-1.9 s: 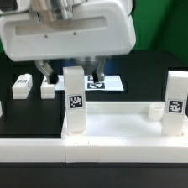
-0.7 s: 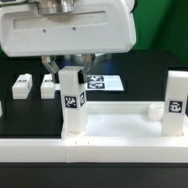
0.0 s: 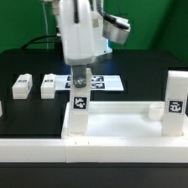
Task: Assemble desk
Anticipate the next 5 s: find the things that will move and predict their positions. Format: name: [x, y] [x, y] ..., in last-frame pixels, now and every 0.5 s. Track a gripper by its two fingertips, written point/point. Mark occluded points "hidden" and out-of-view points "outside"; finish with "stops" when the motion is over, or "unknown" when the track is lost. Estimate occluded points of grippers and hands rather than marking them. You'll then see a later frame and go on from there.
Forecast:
white desk leg: [80, 101] [75, 101] stops
gripper: [77, 82]/[79, 86] [85, 80]/[85, 86] [75, 80]/[100, 86] [54, 84]/[93, 84] [65, 84]/[83, 84] [72, 84]/[84, 86] [80, 84]/[82, 88] [69, 83]/[82, 89] [58, 86]/[90, 87] [55, 87]/[96, 84] [66, 86]/[84, 85]

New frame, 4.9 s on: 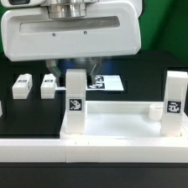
gripper: [65, 86]/[88, 85] [71, 84]/[84, 87] [80, 85]/[81, 91] [70, 83]/[86, 92] [61, 85]/[94, 89] [57, 87]/[93, 87] [66, 86]/[83, 88] [72, 84]/[78, 89] [77, 84]/[75, 90] [79, 84]/[73, 89] [85, 77]/[73, 87]

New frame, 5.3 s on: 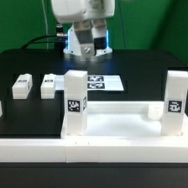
white desk leg: [76, 103] [76, 103] [76, 103] [76, 103] [76, 103] [76, 103] [76, 103] [76, 103] [75, 103] [73, 102] [83, 103]
white desk leg: [175, 103] [175, 103] [175, 103] [175, 103] [175, 103] [175, 103] [175, 104] [175, 104] [173, 103] [166, 97] [163, 90]
white desk top: [122, 122] [122, 122] [122, 122] [122, 122] [122, 122] [122, 122] [122, 122] [122, 122] [121, 122] [115, 119] [112, 117]
gripper: [100, 49]/[91, 55] [102, 52]/[95, 58] [128, 65]/[129, 75] [125, 70]/[128, 79] [112, 94]/[114, 108] [121, 101]/[125, 114] [122, 103]/[124, 111] [123, 106]/[123, 107] [123, 106]/[123, 107] [108, 102]/[109, 103] [102, 101]/[103, 102]

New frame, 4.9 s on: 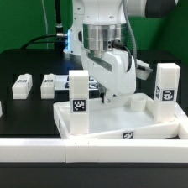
white desk leg: [79, 103] [102, 102] [130, 100] [143, 95] [147, 90] [152, 86] [154, 85] [144, 81] [159, 84] stops
white desk leg: [166, 93] [151, 80] [143, 75] [128, 72] [120, 72] [111, 72] [113, 76] hidden [79, 82] [79, 82] [79, 83]
white desk top: [115, 118] [105, 113] [108, 112] [109, 112] [107, 112] [105, 113] [105, 115] [100, 115] [119, 120] [119, 120] [121, 121]
gripper: [105, 102]/[106, 102] [84, 100]/[86, 100] [78, 99]/[81, 100] [71, 102]/[73, 102] [70, 109]/[72, 108] [73, 110]/[75, 110] [84, 119]/[85, 119] [88, 121]/[89, 120] [111, 133]/[111, 132] [114, 135]/[114, 134] [119, 137]/[119, 136]

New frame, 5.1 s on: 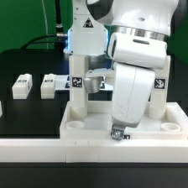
gripper: [118, 137]/[118, 136] [117, 141]/[117, 132] [117, 143]/[116, 130] [109, 106]/[111, 97] [91, 85]/[106, 81] [53, 47]/[84, 48] [22, 36]/[60, 39] [9, 35]/[46, 35] [24, 52]/[57, 51] [34, 62]/[63, 59] [36, 66]/[65, 63]

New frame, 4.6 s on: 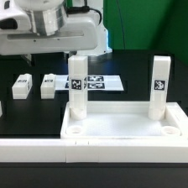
white desk leg: [48, 86] [48, 86] [48, 86] [48, 86] [48, 86] [48, 86] [49, 86] [49, 86] [49, 86] [53, 71] [80, 40]
gripper: [35, 64]/[65, 62] [33, 68]/[62, 65] [36, 71]/[63, 70] [41, 73]/[67, 72] [35, 76]/[61, 75] [33, 76]/[59, 75] [36, 82]/[62, 81] [37, 83]/[61, 83] [44, 83]/[55, 83] [45, 74]/[57, 74] [72, 36]/[85, 36]

